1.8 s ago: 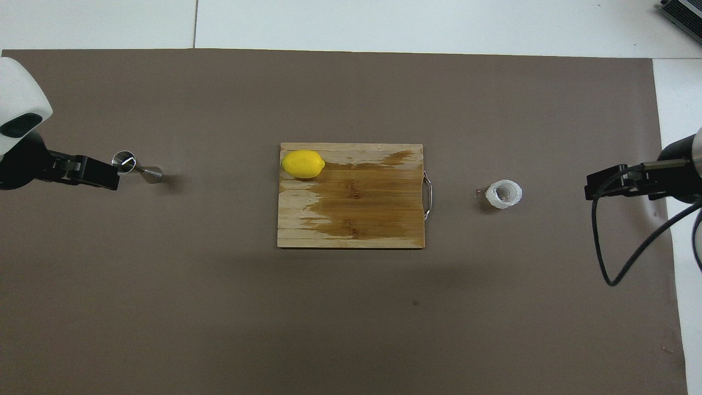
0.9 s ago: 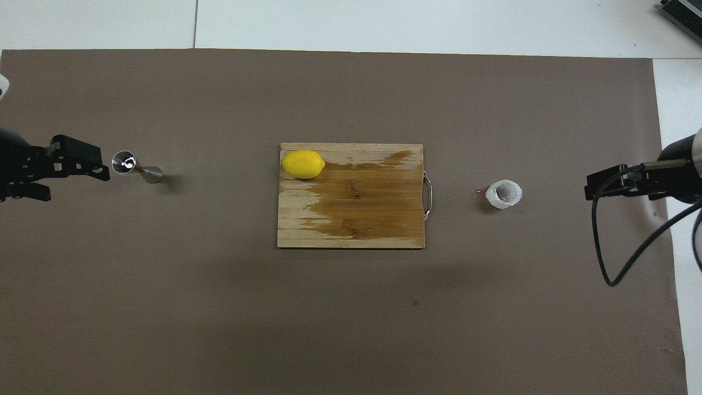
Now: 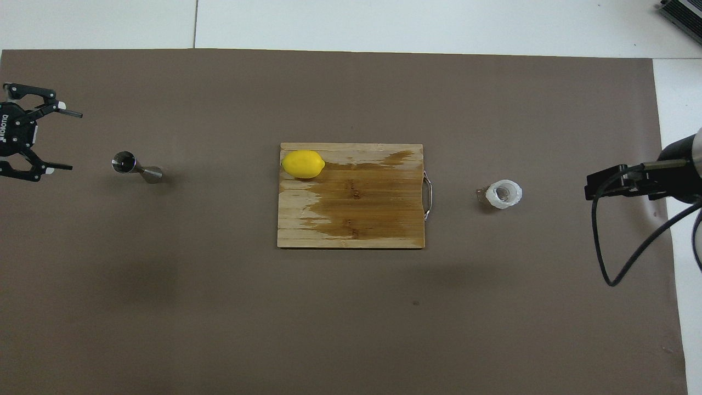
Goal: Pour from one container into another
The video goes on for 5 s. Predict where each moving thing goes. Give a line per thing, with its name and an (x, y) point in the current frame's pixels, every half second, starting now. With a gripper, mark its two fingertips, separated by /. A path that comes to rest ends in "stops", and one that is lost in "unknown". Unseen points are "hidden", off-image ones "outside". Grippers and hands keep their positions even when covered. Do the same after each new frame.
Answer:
metal jigger: (136, 167) (136, 167) (136, 167) (136, 167) (136, 167) (144, 168) (152, 170) (166, 171) (218, 167) (290, 160) (341, 169)
robot's left gripper: (81, 117)/(73, 165) (89, 115)/(92, 157) (99, 129)/(106, 168) (122, 148)/(130, 183) (135, 152)/(144, 188) (146, 159)/(153, 186) (153, 165)/(155, 174) (180, 167)/(181, 177) (238, 164)/(238, 175) (303, 155)/(303, 166) (355, 165)/(358, 175)

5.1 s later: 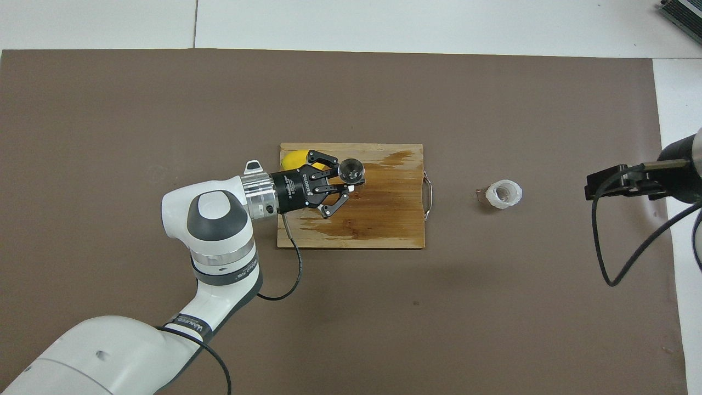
metal jigger: (351, 172) (356, 184) stops
robot's left gripper: (360, 167)/(363, 177) (364, 179)/(367, 188) (360, 178)/(366, 193) (348, 165)/(358, 205) (335, 166)/(332, 207) (294, 185)/(268, 218) (252, 180)/(213, 202) (195, 172)/(147, 180) (129, 171)/(76, 173) (119, 183)/(59, 180) (114, 188)/(53, 185)
robot's right gripper: (650, 192)/(590, 192) (650, 192)/(590, 192) (650, 192)/(590, 192) (650, 192)/(590, 192) (650, 192)/(591, 193) (669, 184)/(618, 206) (628, 165)/(609, 206) (563, 153)/(558, 193) (522, 163)/(516, 199) (510, 171)/(505, 207) (510, 171)/(505, 207)

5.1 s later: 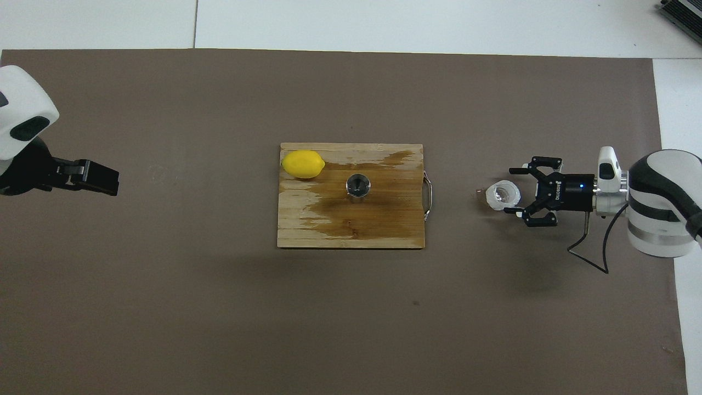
small translucent plastic cup: (503, 194) (503, 194) (496, 192) (491, 178) (466, 165) (426, 168) (403, 174) (393, 175) (390, 171) stops
robot's right gripper: (510, 172)/(505, 208) (515, 178)/(510, 214) (487, 174)/(480, 207) (485, 172)/(480, 190) (457, 159)/(454, 179) (426, 161)/(425, 183) (409, 158)/(414, 181) (394, 157)/(402, 179) (383, 158)/(393, 178) (378, 156)/(389, 175) (378, 154)/(389, 174)

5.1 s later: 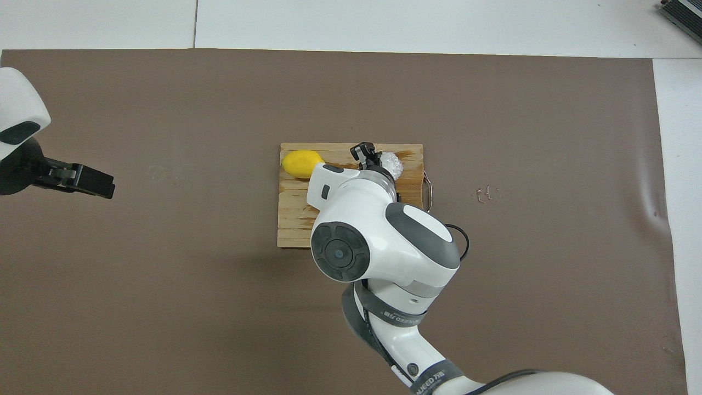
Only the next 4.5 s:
small translucent plastic cup: (388, 166) (388, 166) hidden (444, 146) (487, 167) (500, 185) stops
robot's right gripper: (378, 154)/(389, 174) (378, 154)/(388, 174) (387, 148)/(391, 171) (444, 137)/(444, 159) (488, 157)/(486, 177) (487, 180)/(486, 199) (488, 175)/(486, 206) (524, 164)/(521, 205) (565, 166)/(546, 201) (574, 177)/(537, 197)

